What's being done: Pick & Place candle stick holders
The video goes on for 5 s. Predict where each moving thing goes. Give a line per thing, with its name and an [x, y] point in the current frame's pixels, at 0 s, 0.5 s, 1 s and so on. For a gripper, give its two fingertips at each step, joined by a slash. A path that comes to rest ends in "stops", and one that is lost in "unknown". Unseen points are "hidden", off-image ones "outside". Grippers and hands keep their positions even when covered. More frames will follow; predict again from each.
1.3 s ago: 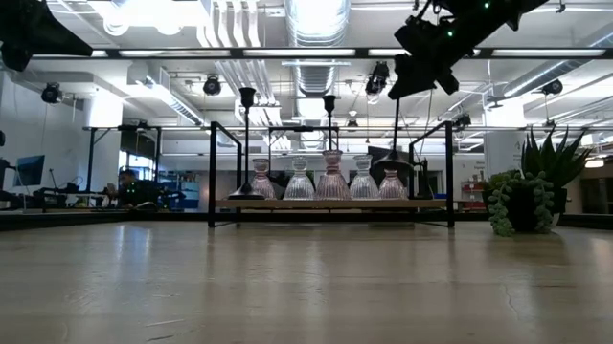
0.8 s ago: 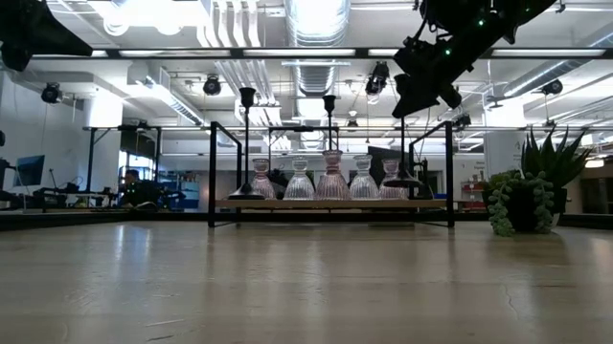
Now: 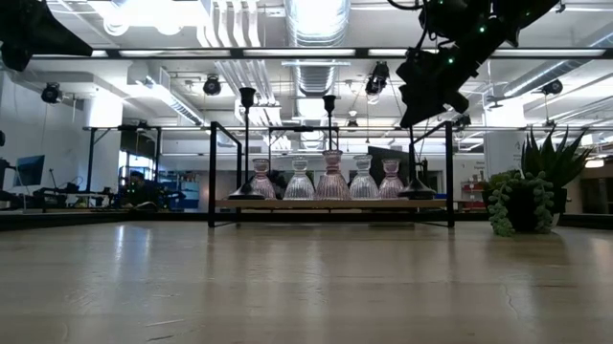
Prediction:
robot's right gripper: [402, 124]/[402, 124] [402, 125]/[402, 125] [396, 130]/[396, 130] [399, 135]/[401, 135] [400, 131]/[407, 133] [424, 104]/[430, 108] outside/[443, 6] outside [478, 59]/[478, 59] [470, 104]/[470, 104] [469, 108]/[469, 108]

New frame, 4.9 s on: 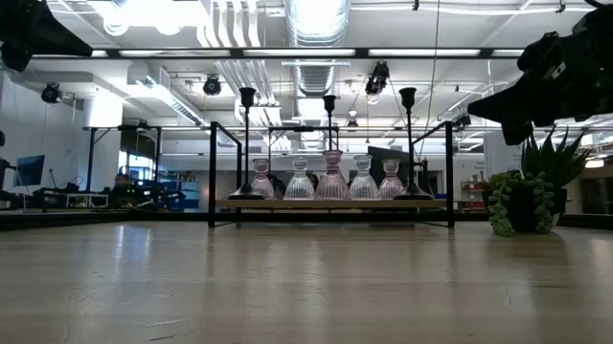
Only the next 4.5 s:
robot's left gripper: [94, 55]/[95, 54] [96, 52]/[96, 51] outside [141, 40]/[140, 39] [144, 67]/[143, 66] [143, 80]/[142, 79] stops

